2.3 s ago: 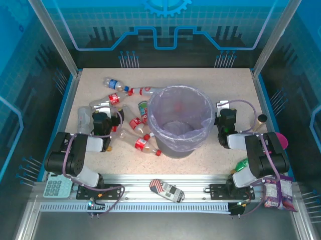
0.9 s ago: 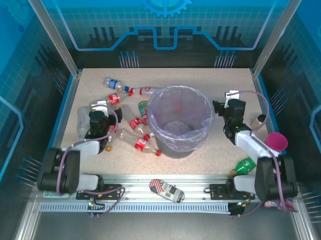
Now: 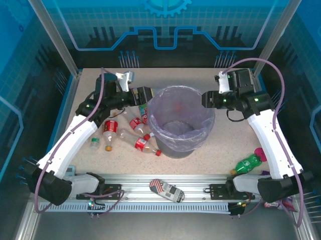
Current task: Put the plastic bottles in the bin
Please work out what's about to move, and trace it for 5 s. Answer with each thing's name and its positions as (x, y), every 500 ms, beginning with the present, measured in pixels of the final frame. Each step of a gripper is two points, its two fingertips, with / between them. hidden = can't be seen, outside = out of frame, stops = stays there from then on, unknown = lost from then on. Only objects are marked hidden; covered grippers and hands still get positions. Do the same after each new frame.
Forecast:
grey bin with plastic liner: (181, 121) (182, 121) (191, 115) (203, 109) (210, 107) (209, 107) (209, 109) (208, 111) (207, 113) (207, 113) (202, 113)
cola bottle with red cap: (172, 108) (172, 108) (172, 108) (172, 108) (172, 108) (172, 108) (172, 108) (172, 108) (171, 106) (172, 93) (160, 65)
robot's left gripper: (141, 95)/(153, 93) (151, 103)/(159, 101) (162, 104)/(171, 102) (151, 88)/(164, 86) (146, 91)/(159, 95) (163, 94)/(172, 101) (167, 102)/(176, 109) (169, 108)/(178, 115) (170, 107)/(177, 112) (170, 95)/(177, 98) (157, 68)/(165, 69)
robot's right gripper: (204, 99)/(216, 99) (207, 103)/(211, 102) (216, 99)/(218, 99) (233, 95)/(234, 95) (241, 98)/(242, 98) (240, 99)/(241, 99) (241, 103)/(241, 103) (240, 105)/(240, 105) (238, 105)/(238, 106) (238, 105)/(238, 105) (232, 102)/(232, 102)

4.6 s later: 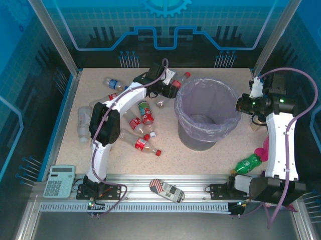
grey bin with plastic liner: (207, 113) (199, 112) (186, 111) (186, 111) (186, 111) (186, 112) (186, 112) (187, 111) (188, 108) stops
cola bottle with red cap: (173, 89) (159, 62) (159, 57) (181, 84) (185, 98) (186, 117) (185, 118) (187, 117) (187, 114) stops
robot's left gripper: (170, 90)/(177, 93) (153, 63)/(162, 65) (161, 57)/(167, 60) (181, 89)/(185, 92) (182, 96)/(189, 100) (181, 95)/(191, 102) (158, 72)/(171, 78) (102, 89)/(119, 85) (69, 112)/(84, 102) (74, 121)/(89, 113) (77, 118)/(91, 113)
robot's right gripper: (238, 105)/(238, 105) (228, 100)/(228, 100) (215, 96)/(215, 96) (215, 95)/(216, 95) (214, 93)/(216, 94) (211, 99)/(216, 100) (211, 99)/(214, 100) (213, 98)/(214, 99) (213, 95)/(215, 95) stops

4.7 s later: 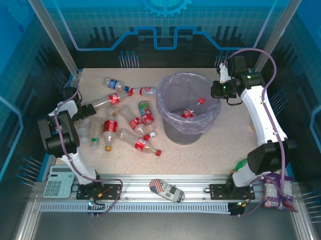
frosted bottle with white label: (84, 124) (84, 124) (85, 121) (96, 103) (143, 78) (175, 76) (183, 95) (185, 104) (183, 110) hidden hidden
robot's left gripper: (76, 121)/(91, 114) (78, 118)/(91, 113) (76, 115)/(87, 110) (86, 90)/(95, 84) (143, 58)/(152, 58) (173, 59)/(181, 59) (182, 78)/(191, 80) (186, 92)/(196, 95) (186, 91)/(197, 95) (180, 78)/(194, 84) (117, 75)/(134, 75)

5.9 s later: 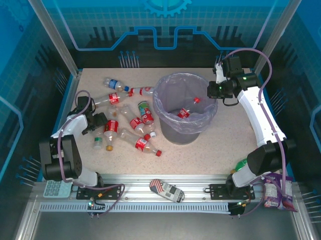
clear bottle with green neck band: (99, 133) (99, 133) (105, 126) (119, 106) (134, 86) (151, 79) (172, 92) (181, 101) (181, 104) (183, 107) (186, 108)
robot's left gripper: (89, 129)/(103, 122) (92, 130)/(104, 124) (92, 128)/(102, 123) (91, 115)/(100, 110) (104, 80)/(112, 77) (162, 61)/(169, 62) (181, 83)/(189, 87) (179, 94)/(187, 98) (179, 99)/(186, 102) (178, 98)/(188, 102) (163, 79)/(175, 83)

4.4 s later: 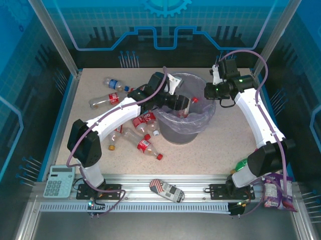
red-label bottle with yellow cap: (115, 127) (115, 127) (115, 127) (115, 127) (116, 127) (115, 127) (113, 125) (114, 96) (127, 69) (156, 55) (177, 72)
robot's left gripper: (178, 98)/(188, 102) (173, 87)/(185, 91) (109, 81)/(123, 78) (110, 116)/(125, 112) (110, 121)/(124, 118) (111, 119)/(122, 118) (109, 117)/(119, 116) (103, 91)/(113, 90) (123, 60)/(132, 61) (151, 40)/(157, 43) (178, 65)/(183, 70)

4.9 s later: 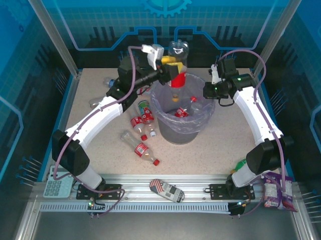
red-label bottle with yellow cap: (177, 70) (178, 82) (178, 95) (179, 107) (175, 104) (172, 103) stops
cola bottle with red cap: (110, 99) (110, 99) (110, 99) (110, 99) (110, 99) hidden (110, 99) (110, 99) (110, 99) (110, 100) (104, 91)
robot's left gripper: (175, 59)/(181, 64) (177, 80)/(183, 84) (176, 87)/(182, 92) (174, 86)/(185, 94) (175, 85)/(185, 93) (154, 73)/(168, 81) (106, 83)/(122, 78) (99, 103)/(104, 87) (103, 107)/(102, 93) (104, 107)/(102, 98) (100, 104)/(99, 96)

